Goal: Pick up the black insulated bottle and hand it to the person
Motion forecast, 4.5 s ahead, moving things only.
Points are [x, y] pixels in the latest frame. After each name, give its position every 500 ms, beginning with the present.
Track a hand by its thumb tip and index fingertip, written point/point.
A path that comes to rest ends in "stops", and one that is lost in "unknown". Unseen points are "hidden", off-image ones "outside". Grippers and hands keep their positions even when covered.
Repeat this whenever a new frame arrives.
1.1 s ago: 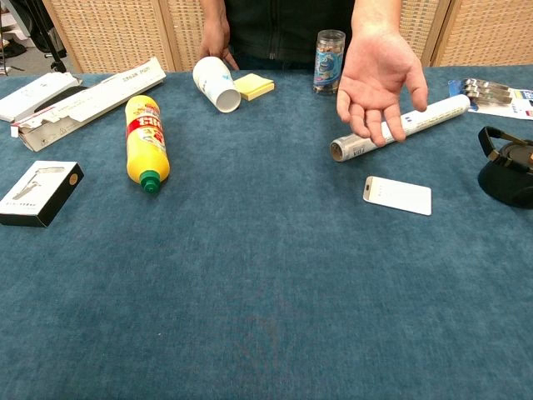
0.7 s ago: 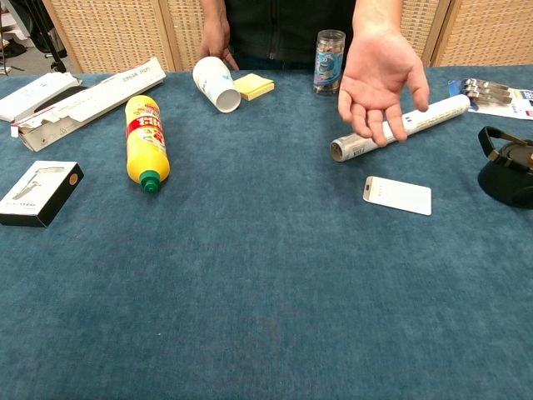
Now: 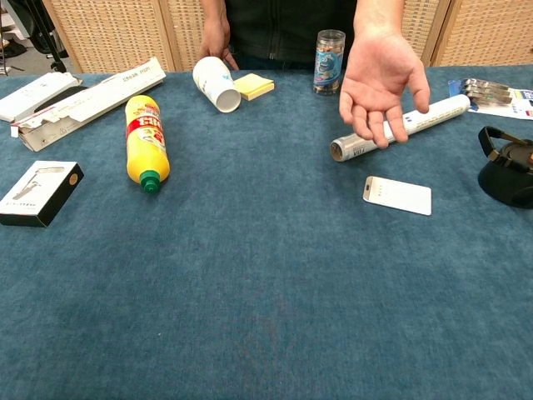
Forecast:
black kettle with handle: [512, 171] [512, 171] [512, 171] [496, 165] [502, 167] [530, 138] [515, 51] [464, 17] [423, 48] [418, 81]
five-fingered robot hand: outside [512, 148]/[481, 101] [502, 152]/[463, 117] [497, 119]/[471, 136] [523, 127]/[512, 119] outside outside outside outside [440, 39]/[471, 0]
human hand on the right: [424, 111]/[403, 140] [421, 110]/[401, 141] [426, 107]/[405, 138] [428, 108]/[408, 138] [433, 107]/[413, 138] [434, 106]/[414, 136] [436, 104]/[417, 135] [437, 101]/[418, 129] [439, 101]/[422, 125] [446, 107]/[431, 132]

